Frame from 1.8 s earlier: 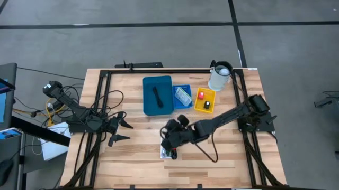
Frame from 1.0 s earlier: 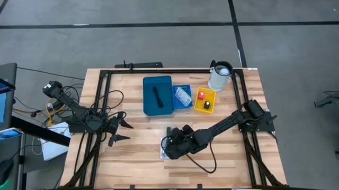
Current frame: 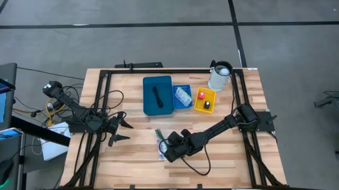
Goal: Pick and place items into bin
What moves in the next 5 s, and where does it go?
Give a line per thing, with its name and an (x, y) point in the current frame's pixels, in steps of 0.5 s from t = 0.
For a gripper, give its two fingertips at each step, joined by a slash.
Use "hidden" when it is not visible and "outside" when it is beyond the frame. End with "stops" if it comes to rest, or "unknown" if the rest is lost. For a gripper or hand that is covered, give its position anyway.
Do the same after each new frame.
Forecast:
robot's right gripper: (170, 146)/(172, 143) (170, 144)/(171, 143) (166, 140)/(167, 138) (156, 111)/(157, 109) (153, 91)/(155, 90) (152, 93)/(156, 89) (156, 112)/(161, 107) (159, 139)/(163, 133) (162, 142)/(166, 137) (162, 145)/(165, 139) (161, 146)/(164, 141)

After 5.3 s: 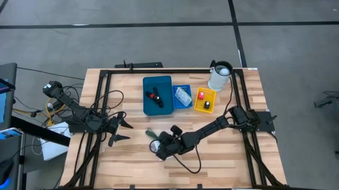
green cable bundle: (157, 139) (151, 122) (157, 100) (157, 102) (156, 103) stops
white cable bundle: (156, 151) (155, 151) (155, 151) (155, 151) (155, 151) (155, 151) (152, 153) (150, 152) (151, 148) (152, 129) (154, 106)
robot's right gripper: (161, 140)/(162, 139) (155, 125)/(155, 124) (158, 103)/(159, 101) (154, 114)/(158, 109) (153, 149)/(155, 140) (153, 152)/(154, 143) (151, 157)/(152, 149) (152, 153)/(152, 151) (151, 151)/(152, 150) (150, 127)/(151, 126) (156, 104)/(157, 102)

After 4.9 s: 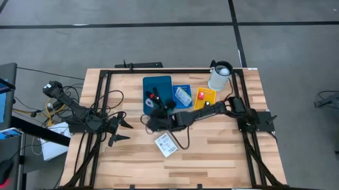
robot's left gripper: (133, 128)/(131, 138) (133, 128)/(131, 138) (133, 128)/(131, 138) (133, 128)/(131, 138) (133, 128)/(131, 138) (133, 128)/(131, 138) (133, 128)/(131, 138) (133, 128)/(131, 138) (133, 128)/(131, 137) (133, 120)/(132, 129) (132, 117)/(129, 126)
robot's right gripper: (154, 108)/(155, 107) (159, 101)/(161, 99) (159, 102)/(161, 100) (157, 104)/(163, 99) (161, 125)/(166, 117) (169, 147)/(171, 138) (177, 139)/(180, 131) (183, 138)/(185, 129) (185, 148)/(188, 139) (186, 148)/(189, 140) (185, 145)/(188, 136)

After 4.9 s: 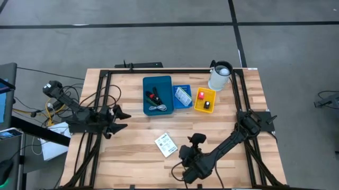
robot's left gripper: (131, 116)/(129, 124) (143, 123)/(145, 132) (159, 133)/(161, 143) (159, 136)/(160, 146) (158, 139)/(158, 149) (157, 136)/(154, 145) (157, 135)/(154, 143) (157, 137)/(154, 145) stops
robot's right gripper: (185, 145)/(188, 137) (184, 142)/(187, 134) (185, 144)/(188, 136) (185, 147)/(188, 139) (184, 149)/(186, 141) (182, 150)/(185, 141) (178, 146)/(182, 138) stops

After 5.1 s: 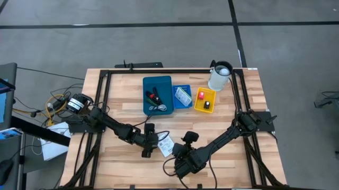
robot's right gripper: (179, 147)/(182, 138) (179, 147)/(182, 138) (179, 147)/(182, 138) (179, 148)/(182, 139) (184, 158)/(187, 149) (185, 154)/(189, 146) (182, 153)/(186, 145) (180, 152)/(182, 144) (178, 154)/(179, 147) (174, 151)/(174, 150) (173, 149)/(173, 148)

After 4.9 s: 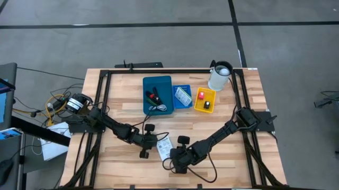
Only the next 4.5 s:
robot's right gripper: (173, 150)/(173, 148) (173, 149)/(173, 148) (174, 152)/(175, 150) (169, 153)/(169, 152) (168, 153)/(168, 151) (168, 153)/(168, 151) (167, 154)/(167, 149) (167, 153)/(167, 147) (165, 151)/(165, 146) (165, 149)/(165, 144)

